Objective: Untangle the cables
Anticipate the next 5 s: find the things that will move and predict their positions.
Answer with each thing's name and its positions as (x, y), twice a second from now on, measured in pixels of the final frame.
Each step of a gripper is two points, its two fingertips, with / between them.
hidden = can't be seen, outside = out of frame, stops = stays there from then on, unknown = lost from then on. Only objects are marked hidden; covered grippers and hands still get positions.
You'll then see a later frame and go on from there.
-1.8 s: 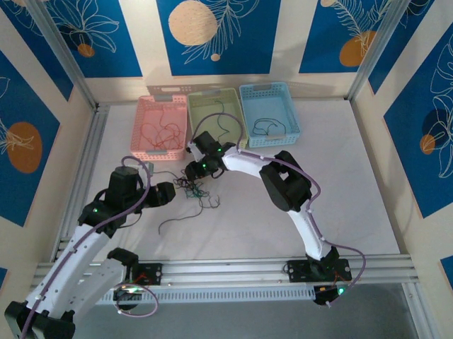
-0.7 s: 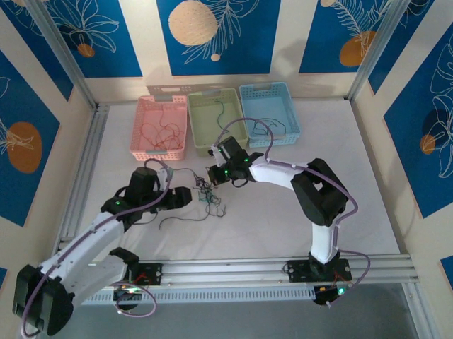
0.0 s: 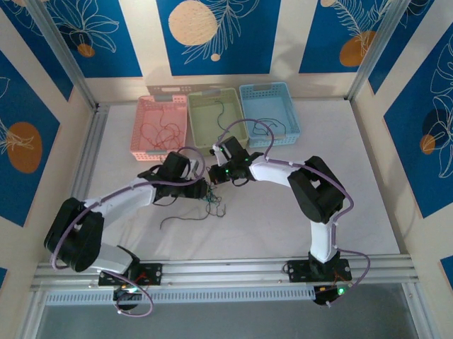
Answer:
long kinked black cable: (200, 183) (198, 182) (195, 181) (196, 179) (203, 176) (211, 173) (217, 169) (226, 154) (240, 135) (250, 130) (260, 126)
curved black cable: (191, 213) (186, 215) (180, 217) (172, 218) (163, 215) (164, 207) (171, 198) (176, 194) (180, 197) stops
short black cable: (203, 188) (198, 189) (193, 189) (184, 189) (171, 185) (161, 183) (153, 183) (151, 184) (155, 187) stops
tangled green and black cables: (211, 200) (206, 202) (202, 204) (192, 205) (179, 202) (168, 198) (157, 201) (152, 206) (156, 210) stops
robot's left gripper: (191, 188)/(205, 190) (197, 183)/(206, 185) (196, 185)/(200, 186) (183, 186)/(186, 186) (166, 187)/(169, 187) (137, 176)/(141, 176) (119, 176)/(123, 176) (141, 185)/(145, 185) (145, 188)/(148, 189) stops
robot's right gripper: (211, 177)/(211, 177) (211, 177)/(211, 177) (211, 177)/(211, 177) (218, 174)/(219, 174) (255, 166)/(255, 166) (262, 166)/(262, 166) (274, 165)/(274, 165) (270, 155)/(270, 155) (314, 112)/(314, 112) (337, 88)/(337, 88) (312, 85)/(313, 85)

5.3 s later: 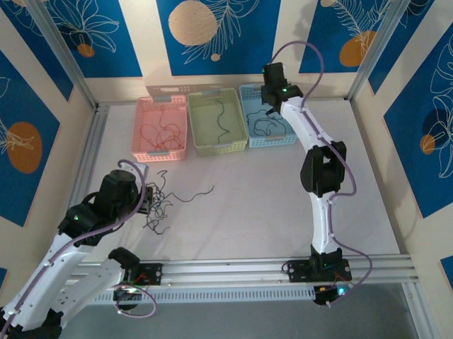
long kinked black cable: (266, 123) (268, 125) (269, 127) (271, 128) (271, 128) (271, 128) (271, 127) (271, 127) (269, 120) (265, 109) (260, 103)
robot's right gripper: (277, 92)/(277, 92) (263, 111)/(263, 111) (264, 119)/(265, 120) (256, 114)/(266, 115) (261, 116)/(271, 117) (277, 115)/(285, 117) (274, 107)/(282, 108) (276, 112)/(282, 113) (278, 108)/(278, 108) (272, 80)/(272, 80) (263, 76)/(263, 76)

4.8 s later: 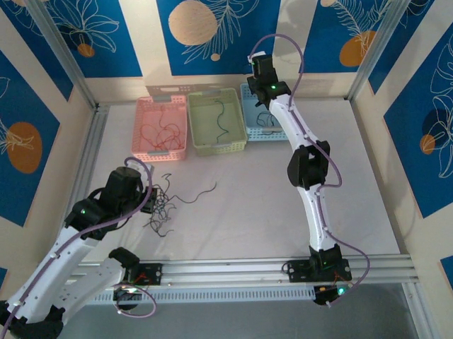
long kinked black cable: (263, 102) (255, 104) (248, 104) (254, 108) (263, 102) (263, 100) (263, 98) (263, 96) (265, 101) (266, 105) (272, 109)
blue plastic basket: (268, 111) (268, 111) (268, 110) (270, 114) (273, 115) (273, 116) (274, 117) (275, 117) (274, 116) (274, 115) (274, 120)
coiled black cable: (270, 121) (270, 122) (269, 121) (271, 124) (275, 126) (275, 126) (275, 126) (275, 126) (276, 125) (276, 125) (278, 130)
robot's right gripper: (263, 77)/(263, 77) (252, 87)/(252, 87) (244, 84)/(245, 84) (248, 98)/(248, 98) (269, 96)/(269, 96) (290, 70)/(290, 70) (282, 92)/(283, 92) (264, 87)/(264, 87) (256, 80)/(256, 80) (271, 96)/(271, 96) (282, 107)/(283, 107)

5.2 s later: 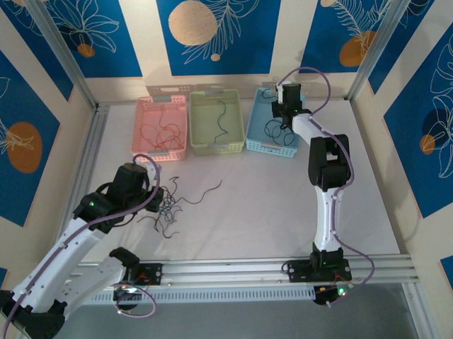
curved black cable: (191, 198) (191, 198) (192, 198) (193, 200) (194, 203) (196, 194) (206, 178) (224, 170) (246, 159) (280, 116) (277, 116)
short black cable: (168, 192) (168, 192) (169, 191) (175, 193) (183, 195) (177, 188) (159, 177) (145, 176) (141, 176) (154, 179) (155, 179)
tangled green and black cables: (166, 213) (166, 213) (167, 213) (172, 214) (179, 216) (183, 203) (177, 185) (160, 186) (152, 189) (163, 194) (163, 194)
robot's left gripper: (157, 191)/(160, 192) (157, 191)/(160, 191) (157, 190)/(160, 191) (169, 192)/(172, 193) (172, 194)/(175, 195) (170, 192)/(173, 193) (143, 185)/(146, 185) (126, 186)/(129, 186) (132, 186)/(134, 186) (142, 187)/(144, 188) (142, 187)/(145, 188)
robot's right gripper: (280, 104)/(281, 103) (274, 110)/(285, 109) (271, 99)/(283, 98) (216, 212)/(222, 202) (201, 210)/(205, 199) (198, 199)/(198, 198) (253, 171)/(253, 171) (266, 170)/(266, 170) (266, 163)/(266, 163) (299, 108)/(299, 109) (290, 99)/(290, 99)

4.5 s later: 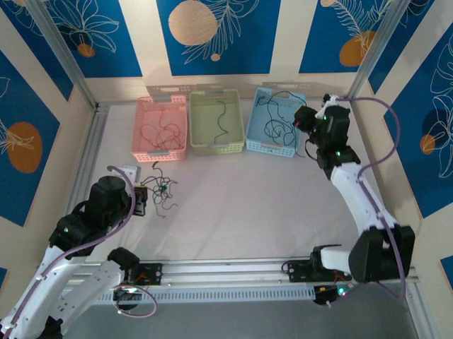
curved black cable: (280, 116) (277, 116) (274, 116) stops
short black cable: (154, 179) (155, 179) (155, 179) (156, 179) (162, 180) (168, 182) (171, 184) (176, 186) stops
tangled green and black cables: (163, 194) (163, 194) (164, 194) (164, 194) (170, 195) (177, 198) (179, 200) (182, 203) (181, 203) (202, 187) (237, 162)
robot's left gripper: (142, 187)/(144, 188) (142, 187)/(145, 188) (143, 188)/(146, 188) (144, 188)/(146, 188) (148, 189)/(150, 189) (156, 190)/(158, 191) (159, 191)/(161, 192) (163, 193)/(165, 194) stops
robot's right gripper: (299, 109)/(299, 109) (290, 98)/(290, 98) (283, 115)/(283, 116) (297, 101)/(305, 107) (245, 162)/(253, 162) (196, 190)/(202, 184) (183, 194)/(187, 183) (187, 194)/(186, 181) (187, 193)/(187, 186) (190, 187)/(190, 186) (260, 147)/(260, 147)

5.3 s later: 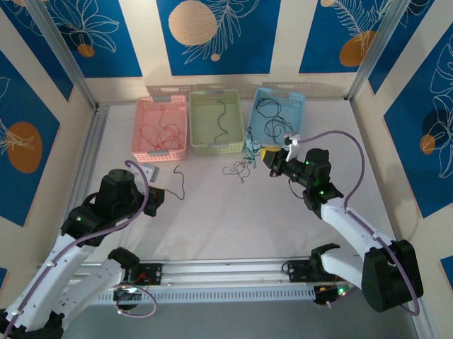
short black cable: (178, 186) (182, 189) (198, 194) (207, 204) (214, 210) (216, 213) (216, 213) (216, 208) (242, 167) (264, 135) (272, 132)
tangled green and black cables: (246, 157) (239, 174) (242, 182) (244, 182) (244, 181) (246, 180) (247, 180) (251, 178) (269, 177) stops
robot's left gripper: (162, 190)/(164, 191) (167, 191)/(168, 192) (186, 196)/(187, 196) (197, 205)/(198, 206) (200, 206)/(201, 206) (190, 205)/(203, 207) (190, 214)/(202, 215) (200, 209)/(201, 209) (228, 157)/(228, 157) (256, 124)/(257, 124) (260, 119)/(271, 118)
robot's right gripper: (262, 150)/(262, 150) (250, 167)/(250, 167) (252, 175)/(252, 175) (254, 175)/(254, 175) (254, 175)/(254, 175) (258, 173)/(258, 173) (259, 173)/(259, 173) (261, 172)/(261, 172) (285, 172)/(285, 172) stops

